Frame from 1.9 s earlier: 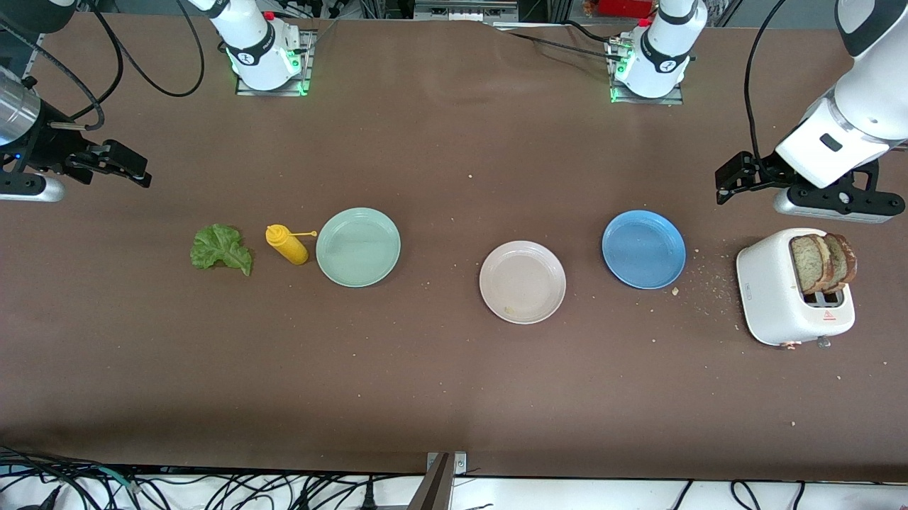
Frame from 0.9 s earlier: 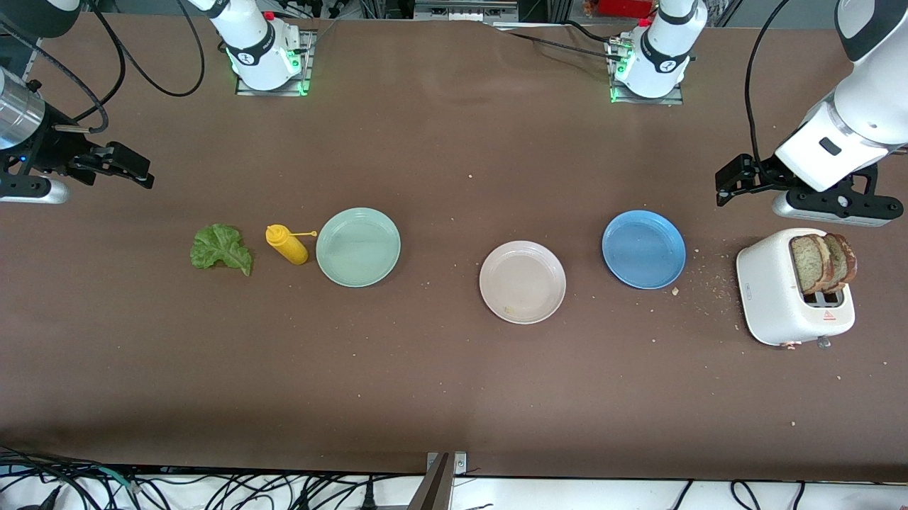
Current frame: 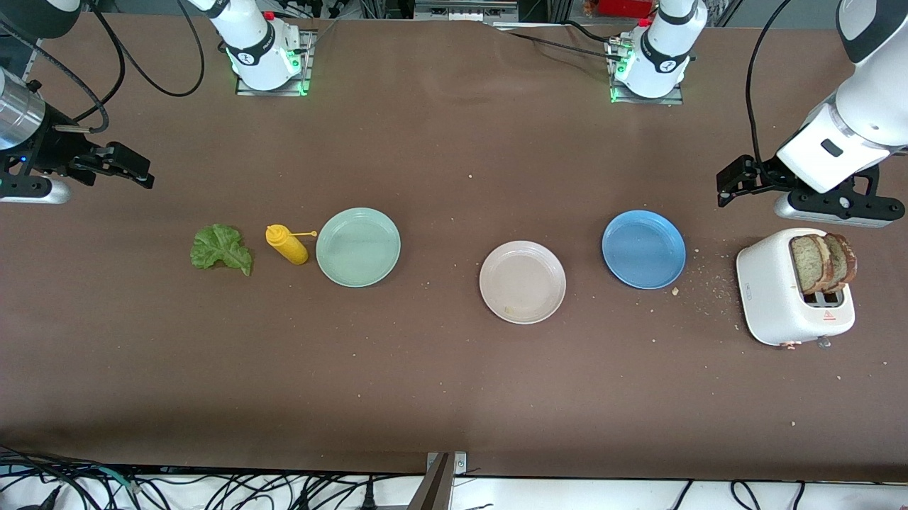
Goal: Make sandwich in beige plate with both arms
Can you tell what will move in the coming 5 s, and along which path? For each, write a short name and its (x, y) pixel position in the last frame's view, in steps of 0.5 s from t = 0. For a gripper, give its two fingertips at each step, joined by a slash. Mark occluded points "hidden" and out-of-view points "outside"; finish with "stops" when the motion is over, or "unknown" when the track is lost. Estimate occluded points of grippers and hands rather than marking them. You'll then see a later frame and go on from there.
robot's left gripper: (722, 201)/(779, 208) (722, 201)/(780, 208) (720, 201)/(778, 208) (721, 201)/(778, 208) (723, 201)/(780, 208) (720, 205)/(777, 212) (720, 206)/(777, 212) (720, 206)/(777, 213) (720, 206)/(777, 213) (782, 238)/(840, 237) (817, 275)/(874, 276)

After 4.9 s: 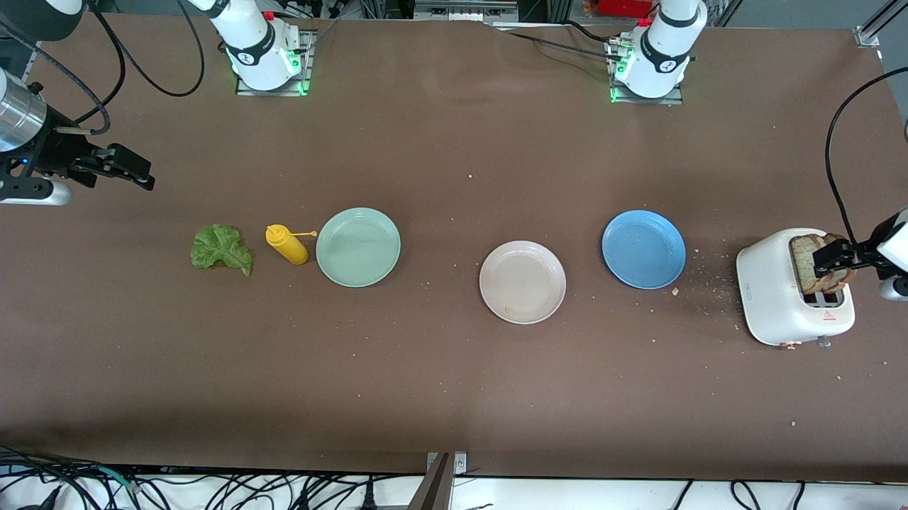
bread slice: (807, 265) (807, 265) (807, 265) (807, 265) (810, 265) (808, 263) (724, 260) (641, 257) (564, 255) (548, 267) (531, 279)
robot's left gripper: (817, 272)/(876, 273) (801, 281)/(852, 282) (795, 270)/(836, 270) (808, 269)/(815, 269) (823, 266)/(828, 266) (827, 261)/(833, 261) (737, 264)/(743, 265) (643, 258)/(648, 259) (564, 253)/(567, 254) (511, 267)/(514, 268) (541, 287)/(544, 288)
robot's right gripper: (96, 182)/(149, 185) (96, 183)/(149, 185) (96, 183)/(149, 185) (96, 183)/(149, 185) (96, 183)/(149, 185) (96, 183)/(149, 185) (96, 183)/(149, 185) (98, 185)/(152, 185) (130, 204)/(174, 181) (163, 226)/(188, 187) (217, 253)/(218, 212)

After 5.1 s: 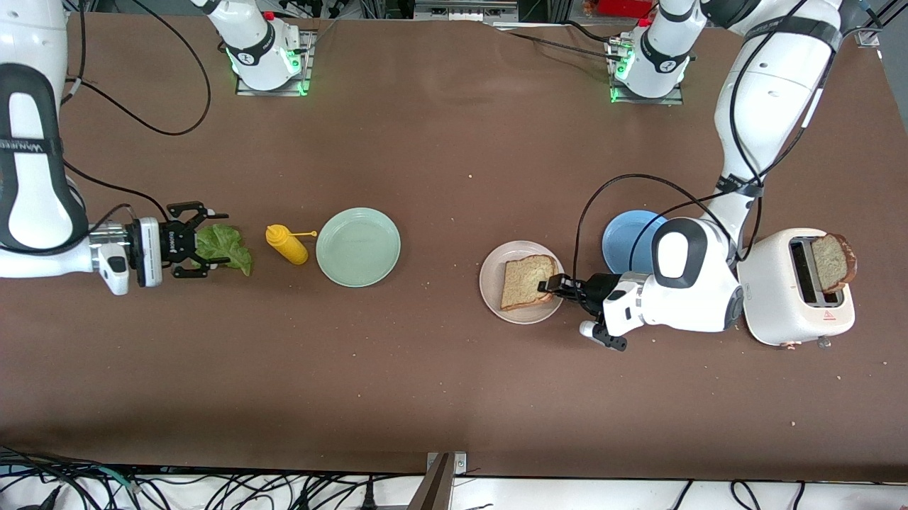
bread slice: (528, 282) (516, 279) (504, 277) stops
beige plate: (522, 282) (513, 279) (504, 277) stops
yellow mustard bottle: (287, 244) (287, 244) (287, 244) (287, 244) (287, 244) (288, 241) (280, 248) (282, 263) (332, 250) (389, 218) (400, 206)
robot's left gripper: (539, 286)/(541, 287) (520, 280)/(522, 281) (509, 277)/(516, 282) (532, 278)/(557, 301) (556, 279)/(591, 299) (601, 275)/(645, 296) (669, 256)/(722, 274) (698, 225)/(755, 241) (722, 196)/(777, 206) stops
robot's right gripper: (227, 257)/(226, 216) (247, 259)/(242, 219) (265, 262)/(260, 224) (271, 257)/(267, 219) (282, 255)/(277, 218) (296, 251)/(291, 225) (288, 248)/(286, 242) (291, 264)/(290, 262) (332, 250)/(332, 247) (378, 223)/(379, 221) (412, 212)/(413, 209)

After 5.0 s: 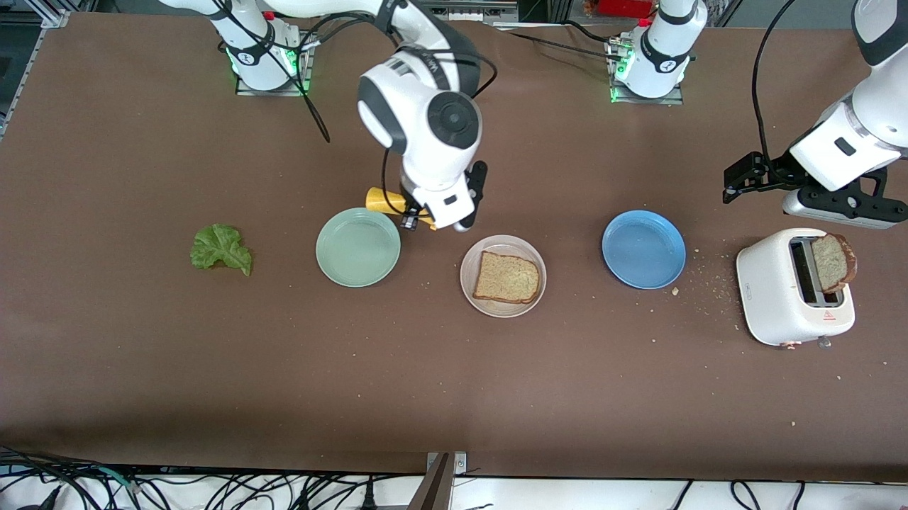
yellow mustard bottle: (399, 205) (417, 213) (428, 228) (435, 234) (441, 241) (440, 237) (424, 242) (391, 258) (336, 245) (281, 232) (282, 238)
robot's right gripper: (409, 213)/(410, 210) (420, 221)/(421, 218) (429, 236)/(429, 232) (436, 257)/(435, 254) (444, 250)/(444, 246) (444, 244)/(445, 240) (430, 248)/(432, 244) (385, 257)/(387, 254) (311, 242)/(311, 238) (294, 231)/(293, 227) (297, 237)/(296, 233)

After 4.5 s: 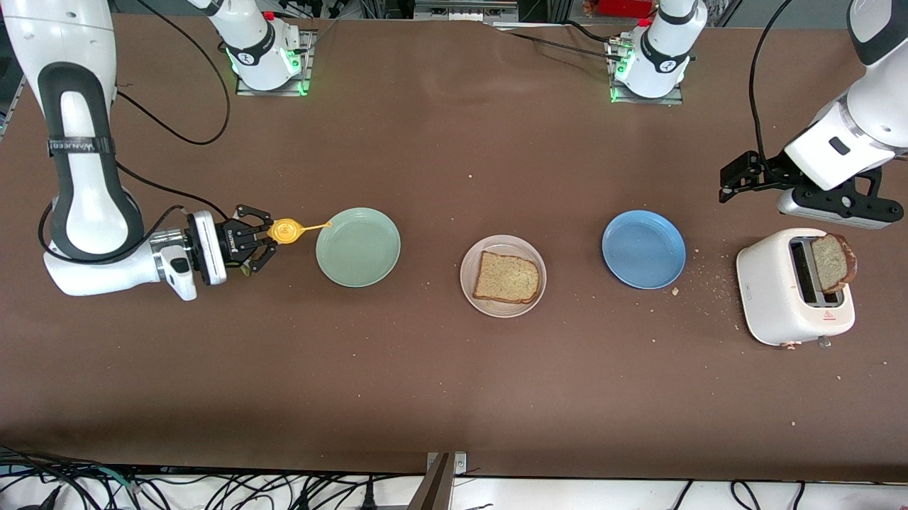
yellow mustard bottle: (281, 232) (282, 238) (284, 244) (284, 250) (277, 254) stops
robot's right gripper: (295, 231)/(294, 227) (297, 237)/(296, 233) (292, 243)/(290, 238) (294, 251)/(291, 241) (291, 261)/(284, 240) (243, 284)/(230, 247) (183, 289)/(181, 246) (141, 283)/(166, 245) (171, 284)/(210, 266) (196, 260)/(234, 254) (198, 258)/(235, 252)

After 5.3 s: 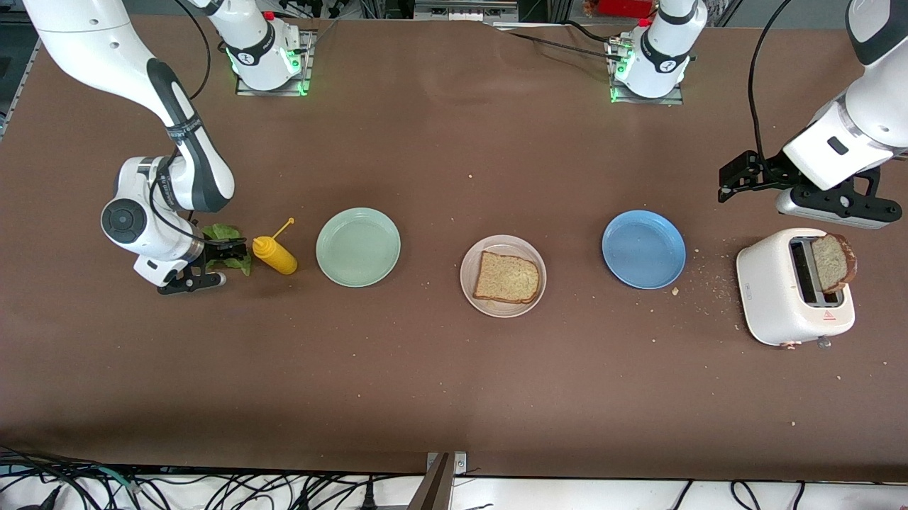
green lettuce leaf: (221, 248) (220, 250) (215, 253) (211, 252) (248, 228) (338, 217) (419, 223) (468, 230) (487, 240) (495, 252) (497, 259)
robot's right gripper: (200, 263)/(237, 257) (209, 266)/(230, 262) (214, 269)/(217, 268) (198, 261)/(201, 261) (226, 235)/(229, 234) (337, 213)/(339, 212) (417, 226)/(419, 225) (464, 236)/(466, 236) (484, 246)/(486, 246) (486, 260)/(488, 260) (487, 270)/(489, 270)

